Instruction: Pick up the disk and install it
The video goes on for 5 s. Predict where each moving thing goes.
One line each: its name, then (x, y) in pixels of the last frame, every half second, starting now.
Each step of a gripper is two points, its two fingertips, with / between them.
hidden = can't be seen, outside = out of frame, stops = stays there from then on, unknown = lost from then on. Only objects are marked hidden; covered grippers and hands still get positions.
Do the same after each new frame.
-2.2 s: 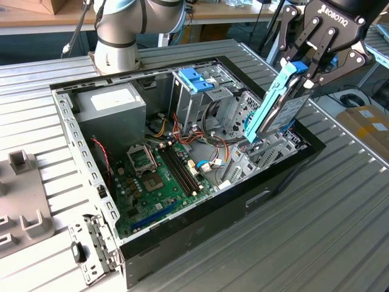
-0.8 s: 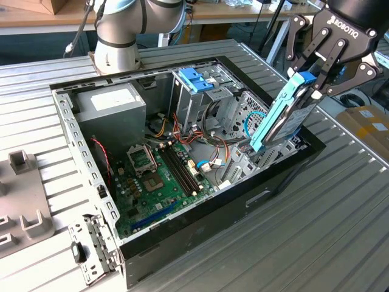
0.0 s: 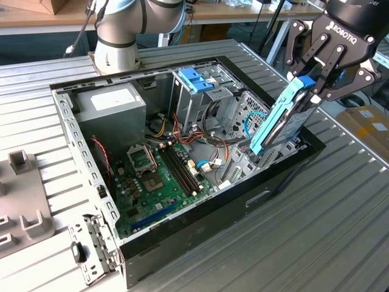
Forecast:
hard disk in blue caddy: (294, 113) (293, 113) (291, 112) (289, 110) (287, 110) (285, 111) (283, 110) (281, 111) (280, 112) stops
gripper: (289, 97)/(301, 108) (289, 98)/(301, 109) (287, 97)/(299, 108) (283, 94)/(295, 106) (281, 94)/(293, 105) (280, 94)/(291, 105) (278, 94)/(289, 105) (276, 94)/(287, 105) (274, 96)/(285, 106) (274, 97)/(284, 108) (272, 99)/(283, 110)

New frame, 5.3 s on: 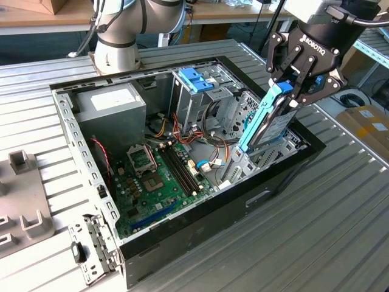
hard disk in blue caddy: (278, 115) (277, 115) (277, 116) (276, 118) (268, 130) (260, 142) (253, 155) stops
gripper: (271, 101)/(282, 111) (271, 102)/(281, 112) (271, 102)/(281, 112) (271, 102)/(282, 113) (270, 100)/(283, 114) (271, 98)/(285, 111) (272, 95)/(286, 109) (275, 99)/(282, 105) (280, 103)/(280, 103) (282, 104)/(282, 104) (286, 105)/(286, 105)

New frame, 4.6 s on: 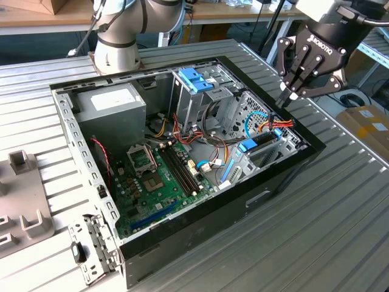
gripper: (283, 104)/(283, 104) (286, 105)/(286, 105) (290, 106)/(290, 106) (290, 108)/(290, 108) (290, 110)/(290, 110) (292, 111)/(292, 111) stops

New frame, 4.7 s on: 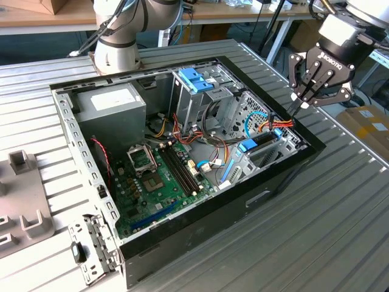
gripper: (293, 112)/(293, 112) (294, 113)/(294, 113) (296, 114)/(296, 114) (297, 115)/(297, 115) (298, 116)/(298, 116) (297, 115)/(299, 116) (291, 112)/(305, 120) (290, 111)/(307, 120) (290, 113)/(307, 122) (289, 115)/(306, 124) (289, 116)/(306, 125)

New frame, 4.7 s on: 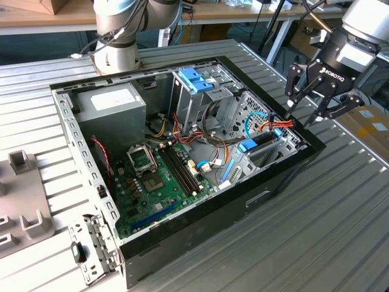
gripper: (289, 115)/(306, 125) (289, 117)/(305, 125) (288, 117)/(305, 126) (288, 118)/(305, 126) (287, 119)/(304, 127) (287, 119)/(304, 127) (290, 121)/(301, 126) (293, 123)/(297, 125) stops

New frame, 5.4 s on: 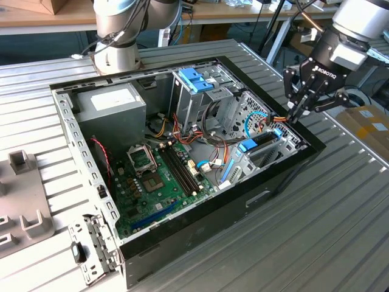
gripper: (290, 117)/(294, 119) (283, 119)/(287, 121) (282, 119)/(286, 121) (282, 118)/(286, 120) (284, 117)/(288, 119) (285, 117)/(289, 119) (285, 117)/(289, 119) (284, 117)/(288, 119) (283, 117)/(287, 120) stops

